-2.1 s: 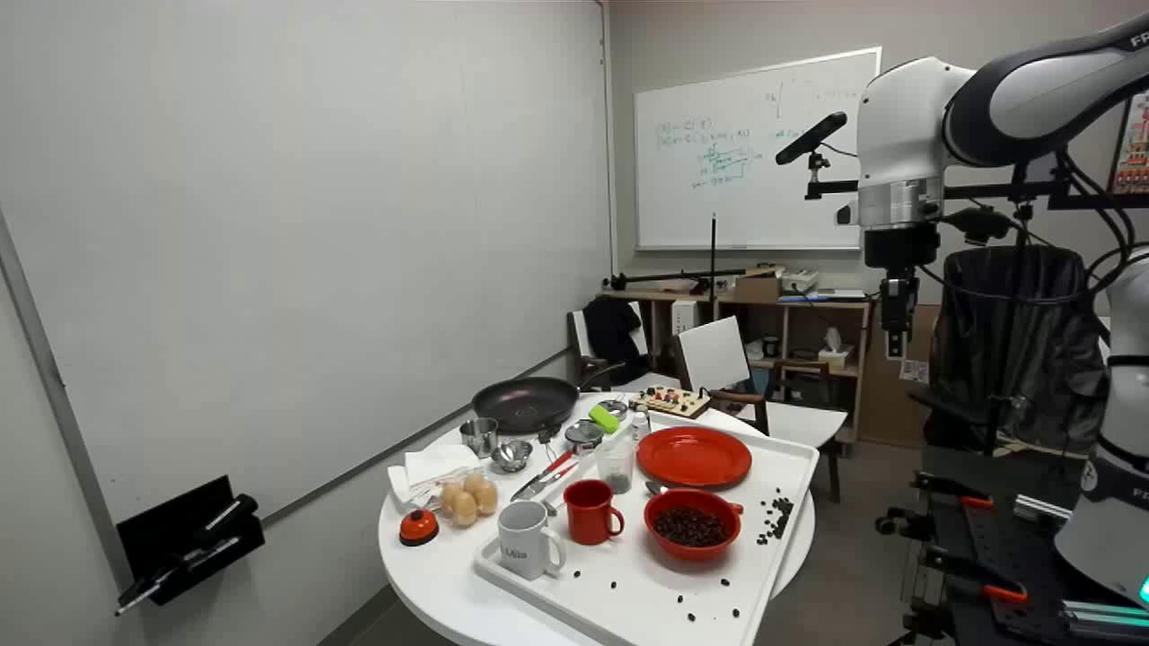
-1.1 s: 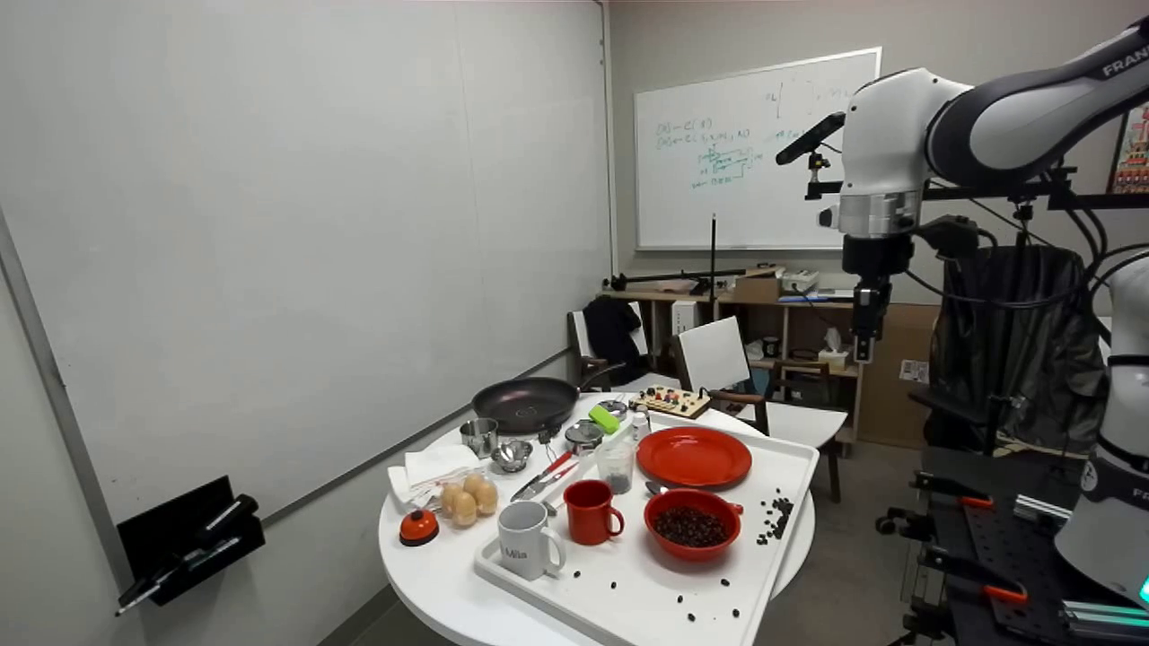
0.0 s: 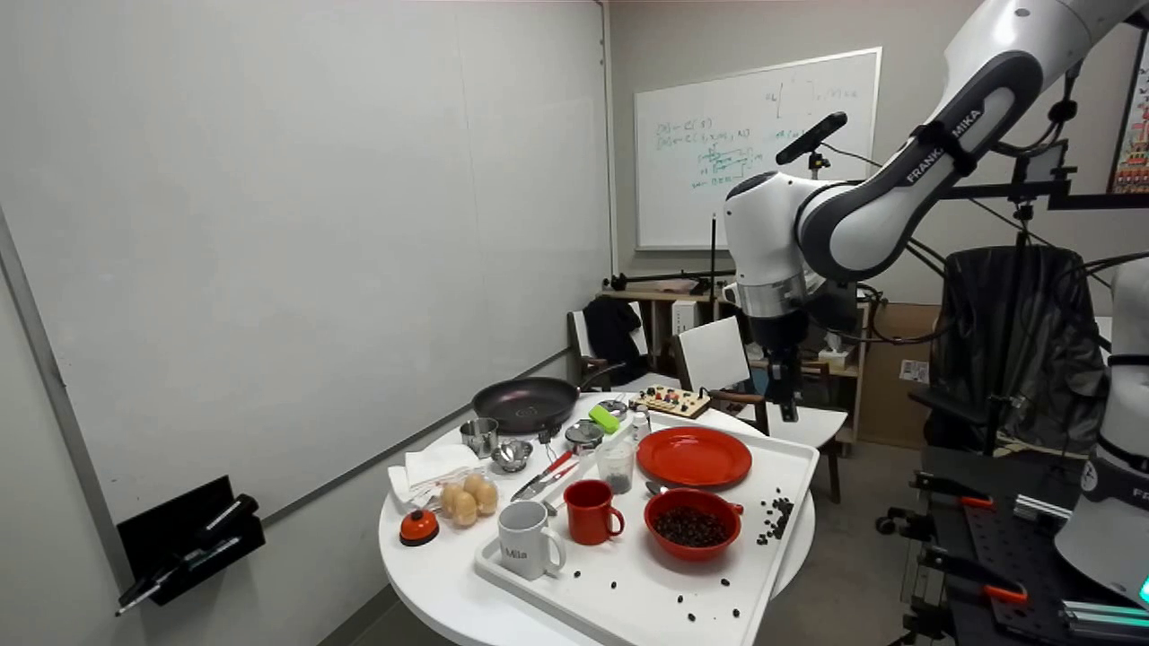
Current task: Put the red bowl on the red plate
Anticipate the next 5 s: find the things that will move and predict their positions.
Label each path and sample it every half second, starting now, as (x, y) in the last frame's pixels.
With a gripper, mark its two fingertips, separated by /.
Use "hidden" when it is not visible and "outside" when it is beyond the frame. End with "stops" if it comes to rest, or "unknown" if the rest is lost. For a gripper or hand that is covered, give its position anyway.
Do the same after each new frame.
gripper: (794, 388)/(787, 419) (751, 408)/(737, 430) (736, 436)/(719, 459) (730, 460)/(713, 485) (727, 474)/(709, 499) (736, 492)/(719, 518) (735, 504)/(723, 521) (717, 506)/(714, 509) (723, 498)/(712, 511) (728, 494)/(709, 517) (731, 498)/(712, 521)

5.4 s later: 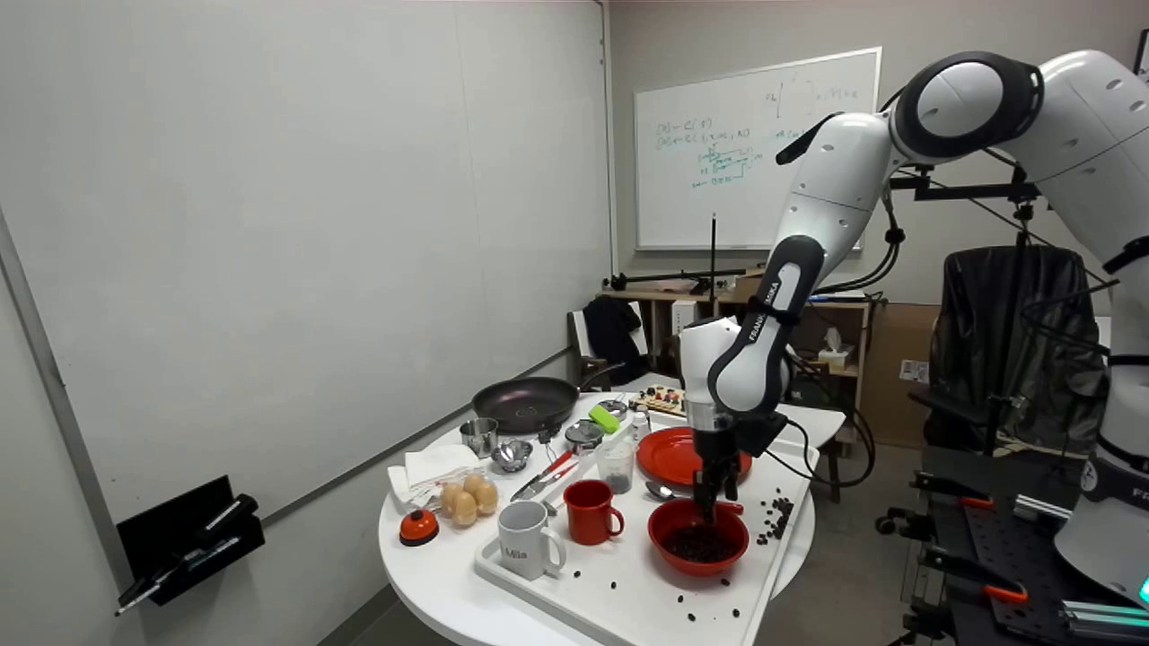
red bowl with beans: (698, 537) (699, 536) (702, 533) (698, 529) (693, 526) (689, 521) (686, 510) (683, 499) (682, 481) (689, 457) (713, 429)
gripper: (729, 500)/(710, 523) (730, 511)/(711, 536) (720, 527)/(712, 537) (710, 523)/(707, 527) (709, 521)/(706, 524) (708, 509)/(705, 511) (711, 504)/(708, 505) (705, 494)/(703, 495) (704, 476)/(701, 478) (715, 455)/(711, 456) (741, 438)/(737, 437)

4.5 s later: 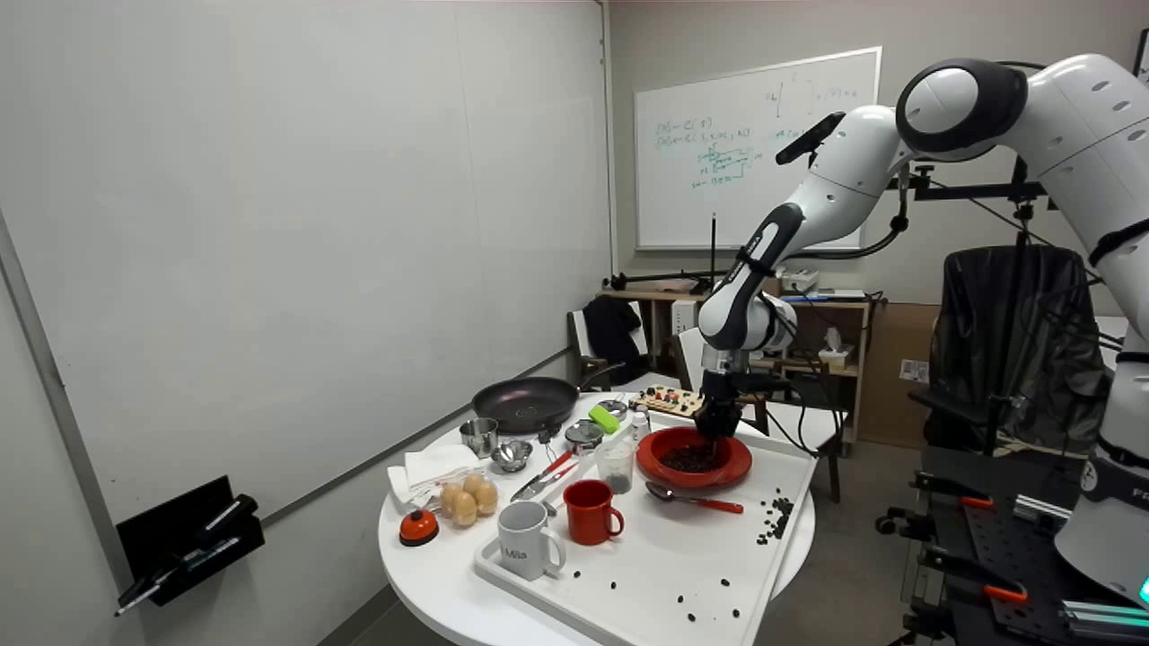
red bowl with beans: (688, 459) (711, 431) (724, 422) (731, 418) (704, 424) (672, 444) (674, 448) (675, 453) (680, 450) (694, 430) (704, 420)
gripper: (713, 457)/(710, 457) (739, 438)/(735, 438) (755, 431)/(751, 430) (763, 427)/(759, 426) (736, 433)/(732, 432) (704, 448)/(700, 448) (682, 458)/(678, 459) (690, 461)/(686, 462) (716, 458)/(712, 457) (729, 436)/(725, 435) (736, 428)/(732, 428)

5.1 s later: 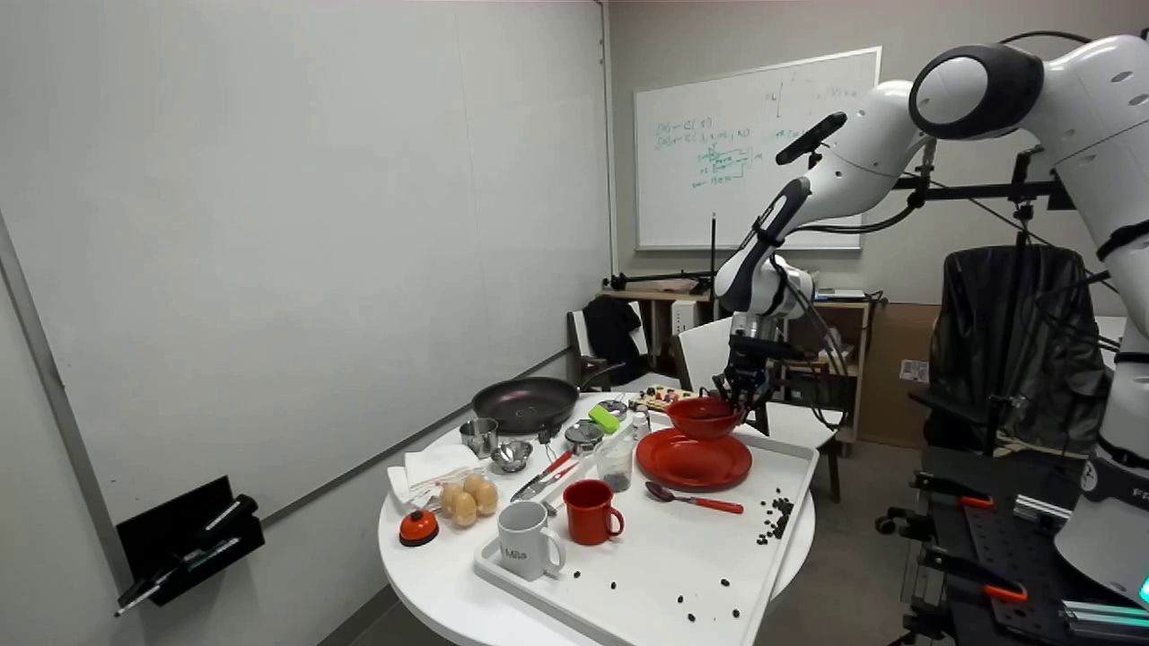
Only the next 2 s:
red bowl with beans: (706, 418) (695, 433) (681, 449) (669, 449) (679, 447)
gripper: (738, 426)/(734, 426) (737, 424)/(732, 423) (715, 454)/(711, 454) (699, 455)/(695, 455) (718, 453)/(712, 452)

